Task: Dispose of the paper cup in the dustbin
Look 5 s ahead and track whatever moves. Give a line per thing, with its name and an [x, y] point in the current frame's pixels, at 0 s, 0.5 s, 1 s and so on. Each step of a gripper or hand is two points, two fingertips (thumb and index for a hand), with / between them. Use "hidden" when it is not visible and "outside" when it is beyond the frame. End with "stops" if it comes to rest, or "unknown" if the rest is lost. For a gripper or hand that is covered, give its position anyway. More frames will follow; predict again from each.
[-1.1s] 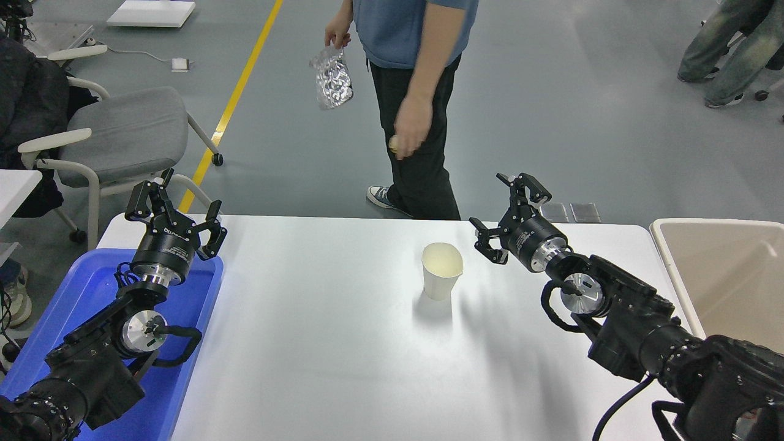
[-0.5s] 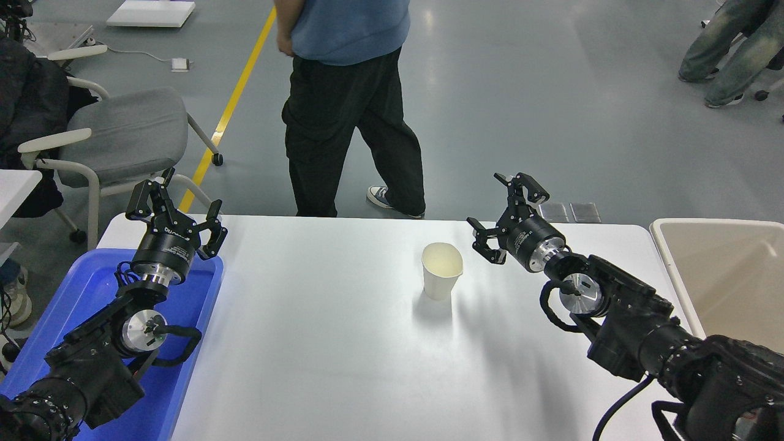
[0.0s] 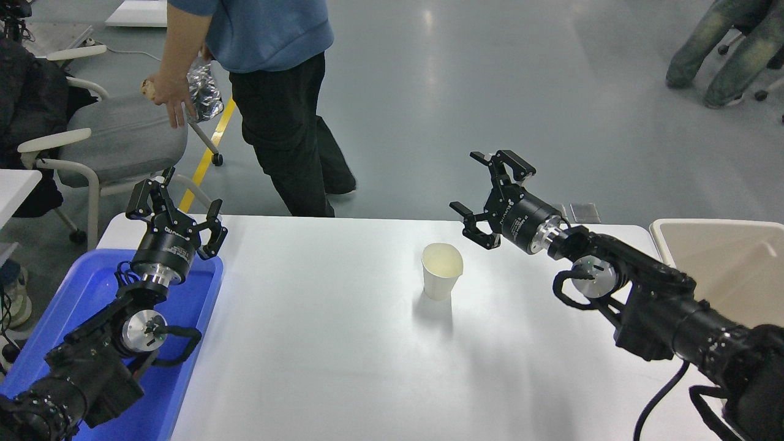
white paper cup: [442, 269] [442, 269] [442, 269] [442, 269] [443, 269] [444, 270] [447, 273] [448, 258] [468, 221] [535, 166] [675, 137]
silver foil snack bag: [202, 89] [166, 99] [169, 99] [172, 105] [179, 149] [182, 164] [130, 117] [148, 126] [190, 141] [202, 140] [206, 132]
left hand: [205, 61]/[200, 65] [160, 76]/[150, 87] [151, 89]/[142, 100] [153, 116]/[151, 125] [165, 172]/[164, 180] [168, 179]/[173, 186] [154, 114]/[153, 122] [163, 130]/[160, 139] [183, 144]/[185, 157] [195, 138]/[198, 148] [183, 135]/[189, 148]
right hand: [148, 88]/[157, 103] [180, 100]/[188, 115] [187, 86]/[196, 103] [186, 98]/[199, 108] [194, 143]/[211, 151] [191, 155]/[210, 163] [143, 102]/[159, 112] [160, 113]/[174, 123] [193, 127]/[204, 133] [202, 126]/[213, 130] [205, 121]/[216, 126]
robot's right gripper: [473, 151]/[453, 197] [415, 163]/[431, 201] [398, 218]/[435, 227] [427, 236]/[465, 231] [446, 258]/[482, 250] [452, 266]/[476, 260] [460, 268]/[460, 268] [451, 263]/[451, 263] [474, 222]/[474, 222] [530, 159]/[530, 159] [682, 124]/[682, 124]

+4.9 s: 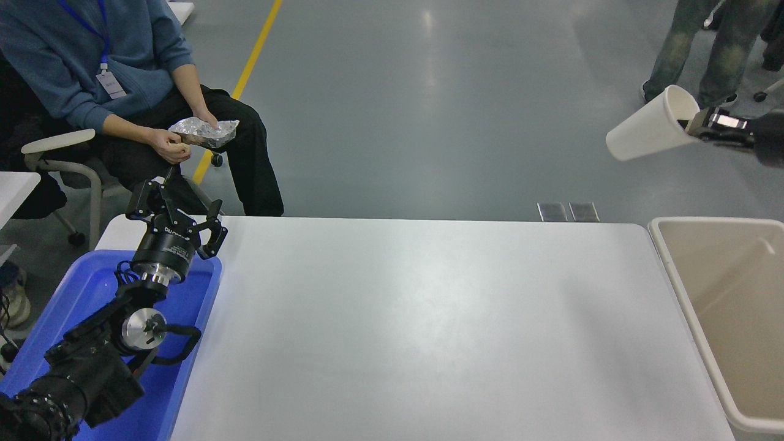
white paper cup: [653, 125] [762, 185] hidden [772, 328] [766, 343] hidden hidden hidden hidden hidden hidden
silver foil snack bag: [203, 132] [215, 129] [214, 140] [208, 139] [217, 143] [210, 146] [208, 143] [200, 143] stops
left hand: [183, 137]/[189, 149] [185, 127]/[191, 144] [183, 131]/[185, 148] [179, 127]/[180, 147] [187, 131]/[190, 149] [183, 131]/[183, 151] [179, 129]/[184, 145] [171, 129]/[180, 147] [167, 127]/[178, 148] stops
right hand: [205, 121]/[216, 126] [209, 118]/[220, 123] [219, 113]/[220, 129] [216, 120]/[223, 129] [212, 127]/[222, 135] [206, 131]/[218, 137] [189, 125]/[199, 132] [183, 127]/[192, 151] stops
robot's right gripper: [645, 126]/[645, 126] outside outside outside outside/[780, 371] outside/[768, 369] [781, 202]/[741, 243] [655, 116]/[620, 160] [556, 118]/[526, 163] [514, 139]/[482, 182] [535, 156]/[498, 193]

